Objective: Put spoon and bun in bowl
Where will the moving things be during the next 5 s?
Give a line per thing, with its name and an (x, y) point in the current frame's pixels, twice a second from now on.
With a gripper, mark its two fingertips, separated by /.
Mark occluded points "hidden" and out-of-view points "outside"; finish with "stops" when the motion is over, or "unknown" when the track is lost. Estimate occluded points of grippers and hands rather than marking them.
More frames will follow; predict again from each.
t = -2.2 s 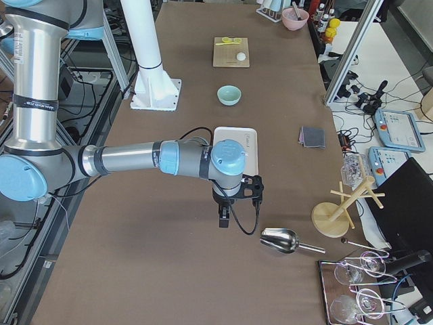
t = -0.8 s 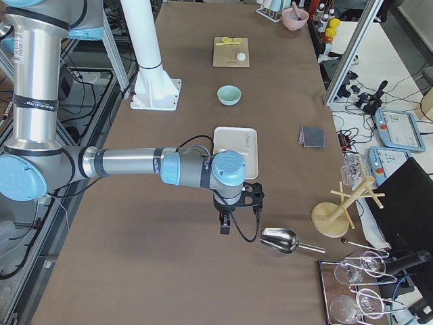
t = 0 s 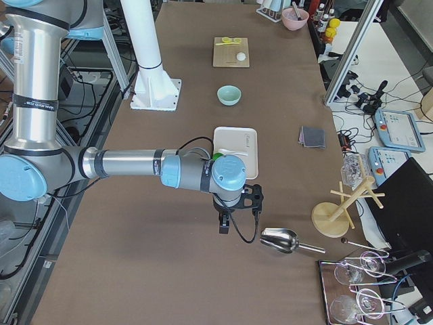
robot's left gripper: outside/(242, 4) outside/(245, 3) (249, 3)/(248, 7) (246, 25)/(244, 30) (243, 41)/(241, 47) (241, 52)/(238, 59) (240, 53)/(238, 60) (240, 55)/(238, 61) (240, 57)/(240, 58) (246, 58)/(245, 59) (244, 64)/(244, 65)
robot's right gripper: (225, 202)/(223, 227) (225, 202)/(224, 226) (229, 197)/(228, 222) (231, 195)/(231, 220) (232, 194)/(232, 219) (241, 182)/(239, 205) (247, 170)/(245, 192) (248, 167)/(247, 188) (250, 163)/(248, 184) (257, 150)/(255, 170) (255, 133)/(253, 150)

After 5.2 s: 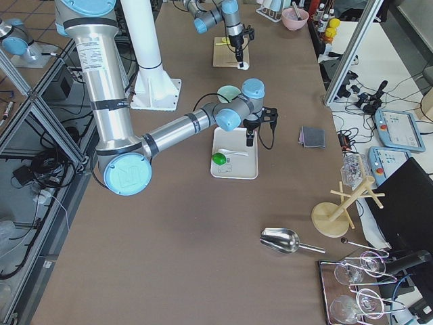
white bun: (243, 66) (237, 74) (233, 81) (230, 86) (227, 90) (226, 94) (227, 96) (227, 96) hidden hidden hidden
white spoon: (232, 152) (232, 152) (232, 152) (232, 152) (232, 152) (232, 152) (232, 152) (232, 152) (234, 145) (237, 135) (238, 124)
robot's left gripper: (241, 67)/(241, 68) (237, 72)/(236, 73) (230, 83)/(230, 84) (227, 89)/(227, 91) (228, 89)/(227, 94) (232, 84)/(229, 93) (236, 82)/(234, 91) (237, 81)/(235, 90) (237, 81)/(236, 89) (239, 79)/(238, 88) (250, 66)/(247, 75)
robot's right gripper: (250, 129)/(249, 145) (242, 133)/(241, 148) (242, 134)/(241, 149) (242, 137)/(241, 152) (245, 143)/(244, 157) (246, 142)/(245, 156) (243, 144)/(242, 157) (241, 146)/(240, 158) (240, 150)/(239, 157) (240, 147)/(240, 149) (249, 120)/(249, 122)

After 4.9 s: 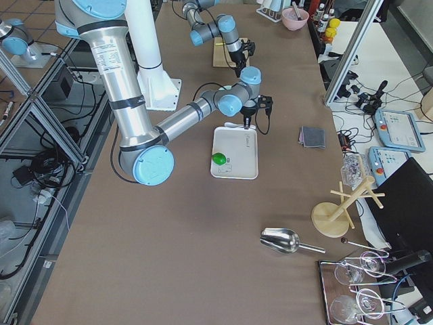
white spoon: (239, 126) (236, 111) (234, 96) (234, 92) (237, 97) hidden hidden (237, 97) stops
robot's left gripper: (247, 70)/(244, 79) (266, 42)/(261, 50) (276, 21)/(271, 30) (278, 16)/(274, 25) (277, 16)/(273, 25) (275, 12)/(271, 20) outside/(268, 5) outside outside/(250, 1) stops
robot's right gripper: (247, 123)/(247, 126) (251, 103)/(251, 105) (242, 91)/(242, 93) (237, 88)/(237, 92) (246, 85)/(246, 97) (259, 117)/(262, 132) (259, 163)/(264, 179) (240, 177)/(244, 197) (231, 182)/(232, 203) (232, 190)/(233, 211) (235, 199)/(237, 221)

